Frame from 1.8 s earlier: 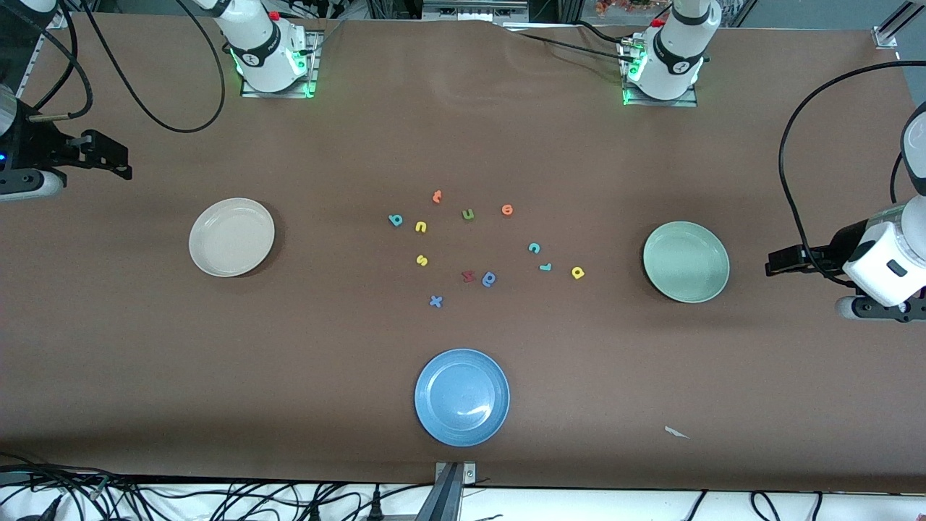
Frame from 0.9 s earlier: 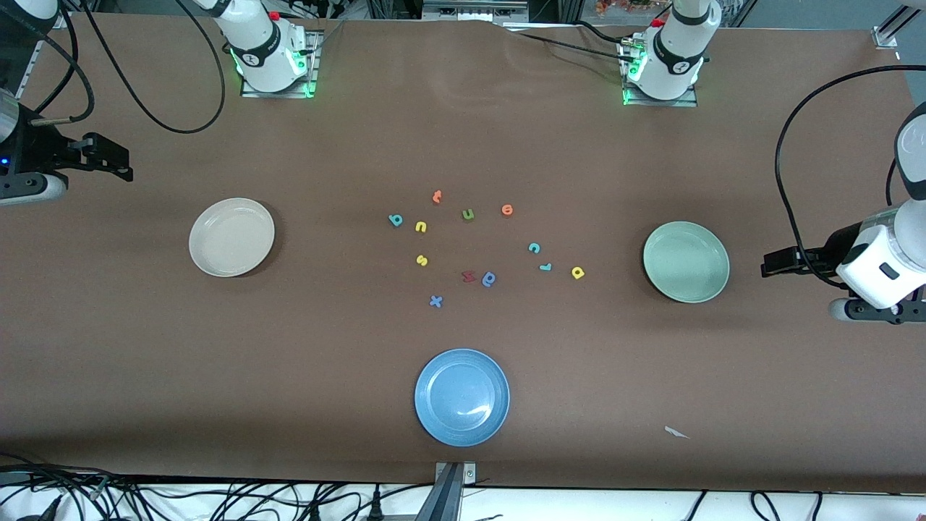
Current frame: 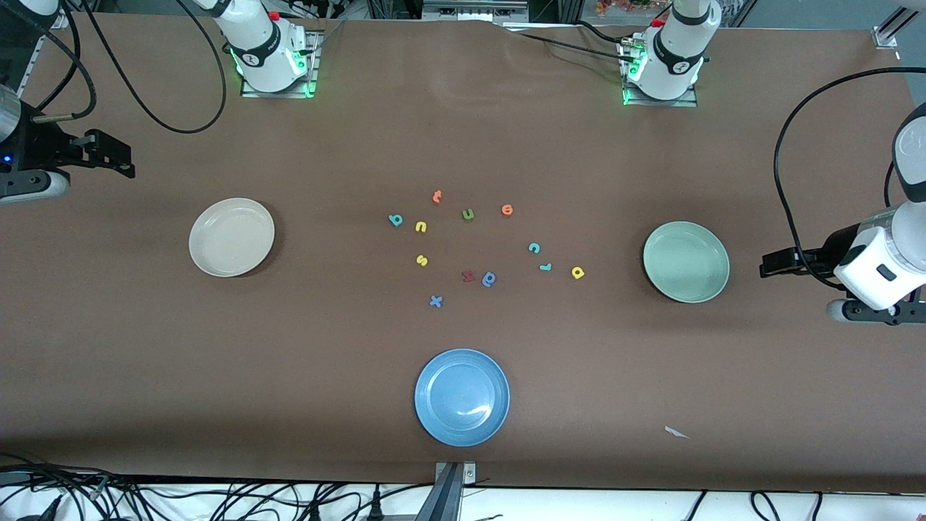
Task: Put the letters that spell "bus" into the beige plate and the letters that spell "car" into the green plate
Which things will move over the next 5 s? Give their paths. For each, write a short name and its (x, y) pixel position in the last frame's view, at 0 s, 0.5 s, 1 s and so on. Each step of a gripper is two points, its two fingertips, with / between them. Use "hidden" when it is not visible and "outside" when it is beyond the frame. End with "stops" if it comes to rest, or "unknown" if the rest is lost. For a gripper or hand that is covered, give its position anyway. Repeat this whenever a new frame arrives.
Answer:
robot's left gripper: (763, 271)/(815, 273) (763, 271)/(815, 273) (763, 271)/(815, 273) (762, 272)/(814, 274) (762, 272)/(814, 274) (761, 272)/(813, 274) (761, 272)/(813, 274) (761, 272)/(813, 274) (761, 272)/(813, 274) (727, 276)/(777, 274) (658, 286)/(702, 278)

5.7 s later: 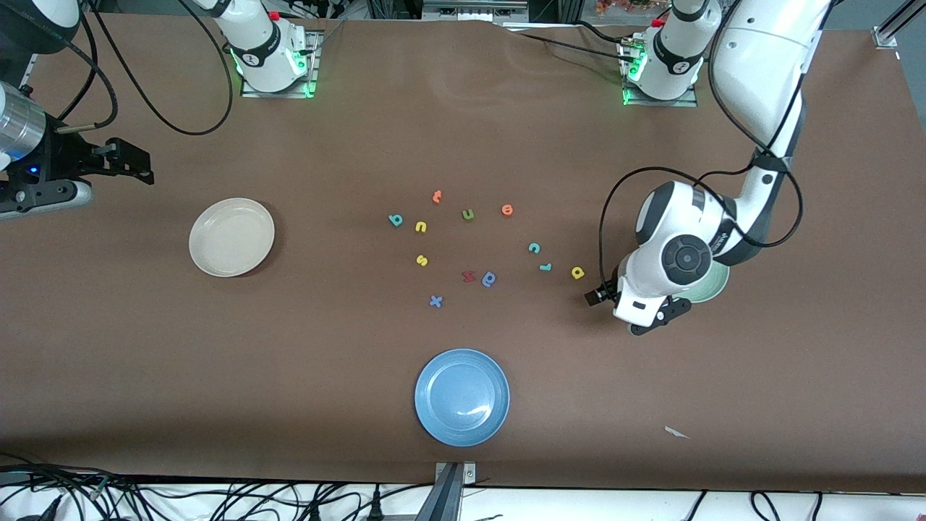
robot's left gripper: (594, 295)/(629, 278) (574, 293)/(604, 275) (565, 288)/(588, 274) (564, 286)/(584, 273) (566, 279)/(579, 271) (569, 277)/(578, 272) (622, 259)/(633, 255) (665, 251)/(677, 248) (664, 254)/(678, 250) (652, 266)/(688, 256) (603, 277)/(637, 259)
robot's right gripper: (93, 190)/(150, 180) (108, 195)/(163, 185) (154, 214)/(207, 206) (208, 231)/(259, 226) (267, 238)/(315, 235) (301, 241)/(346, 240) (343, 224)/(383, 224) (367, 206)/(404, 207) (373, 207)/(409, 207) stops

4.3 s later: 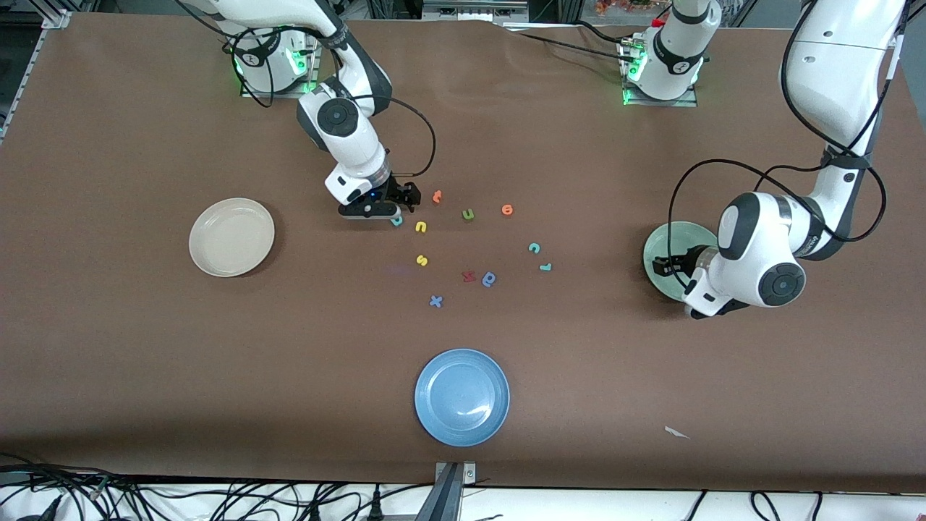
robot's left gripper: (658, 259)/(686, 252) (627, 276)/(663, 260) (571, 281)/(602, 261) (533, 274)/(562, 256) (534, 265)/(554, 253) (535, 263)/(550, 254) (535, 266)/(551, 257) (535, 270)/(550, 261) (538, 269)/(547, 264) (561, 281)/(571, 275) (644, 259)/(656, 255)
robot's right gripper: (375, 210)/(410, 210) (375, 213)/(409, 212) (372, 214)/(406, 213) (377, 218)/(411, 216) (380, 223)/(413, 221) (381, 224)/(410, 222) (384, 223)/(406, 222) (386, 223)/(403, 221) (383, 223)/(399, 222) (346, 224)/(363, 223) (260, 240)/(279, 235)

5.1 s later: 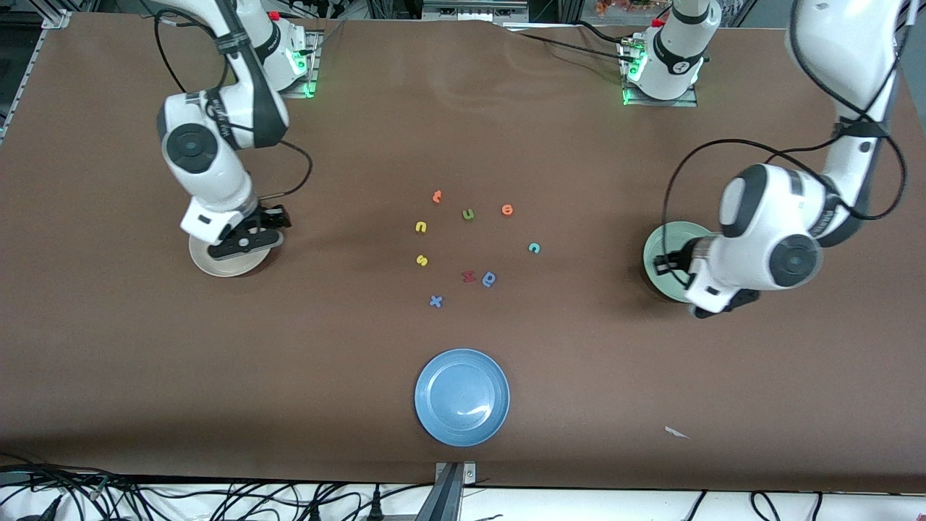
robot's left gripper: (657, 260)/(669, 255) (703, 259)/(715, 256) (688, 265)/(712, 260) (647, 276)/(685, 263) (571, 274)/(603, 255) (530, 261)/(555, 241) (526, 261)/(544, 243) (524, 258)/(540, 241) (527, 253)/(534, 245) (545, 267)/(551, 260) (625, 269)/(634, 263)
robot's right gripper: (251, 240)/(270, 236) (209, 234)/(227, 228) (207, 236)/(229, 227) (203, 237)/(241, 225) (269, 236)/(308, 227) (334, 218)/(372, 217) (376, 219)/(413, 225) (396, 227)/(432, 233) (402, 229)/(438, 234) (407, 232)/(432, 236) (416, 235)/(425, 236)

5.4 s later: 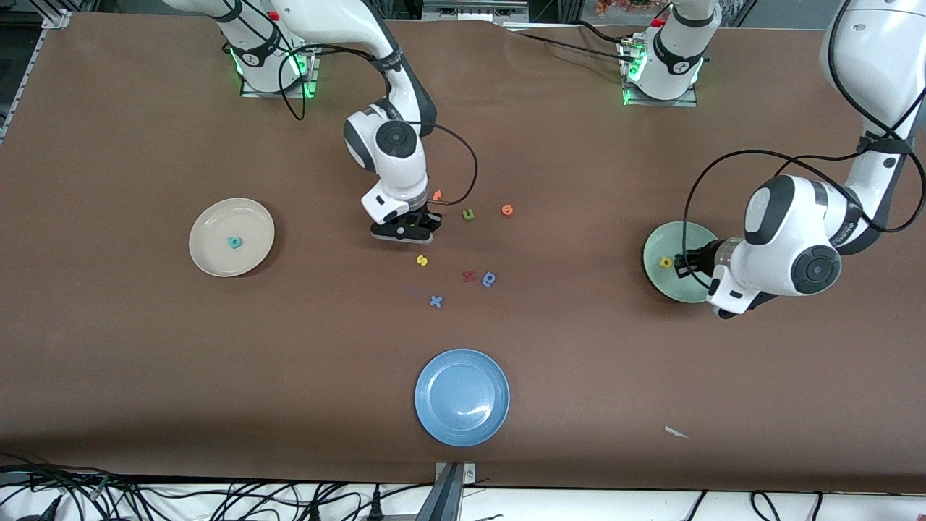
robot's left gripper: (677, 258)/(687, 254) (676, 247)/(686, 243) (676, 266)/(708, 254) (711, 291)/(754, 278) (732, 295)/(781, 288) (721, 291)/(772, 291) (710, 290)/(761, 291) (709, 290)/(760, 291) (699, 291)/(751, 293) (718, 296)/(771, 297) (719, 294)/(772, 297)
robot's right gripper: (410, 236)/(419, 238) (333, 240)/(343, 240) (239, 239)/(250, 237) (229, 228)/(239, 225) (222, 228)/(249, 221) (267, 225)/(302, 219) (341, 230)/(376, 230) (373, 247)/(407, 251) (399, 258)/(433, 265) (406, 258)/(437, 265) (411, 258)/(437, 264)

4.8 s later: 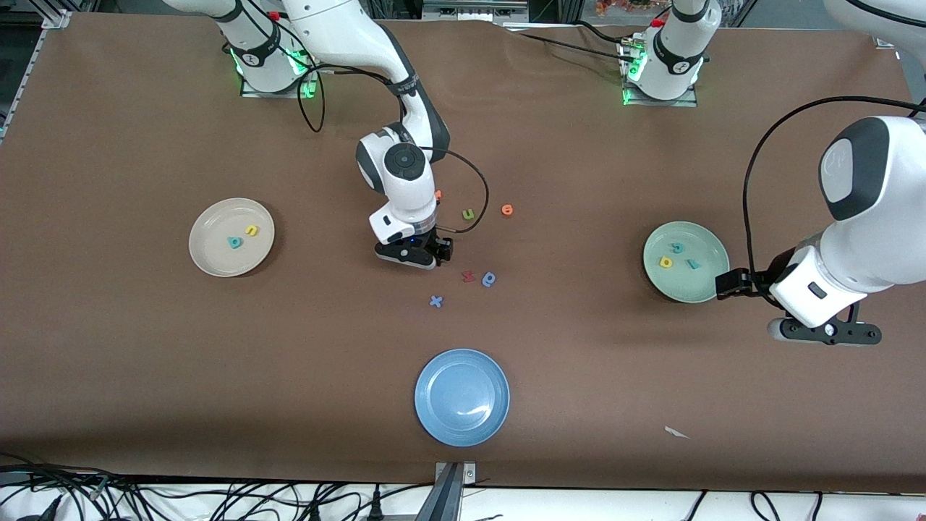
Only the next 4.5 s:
robot's right gripper: (409, 257)/(438, 264) (418, 261)/(434, 264) (420, 261)/(432, 264) (395, 259)/(402, 260) (368, 257)/(369, 257) (393, 252)/(415, 256) (390, 256)/(423, 262) (394, 257)/(427, 263) (399, 257)/(430, 263) (402, 259)/(428, 263)

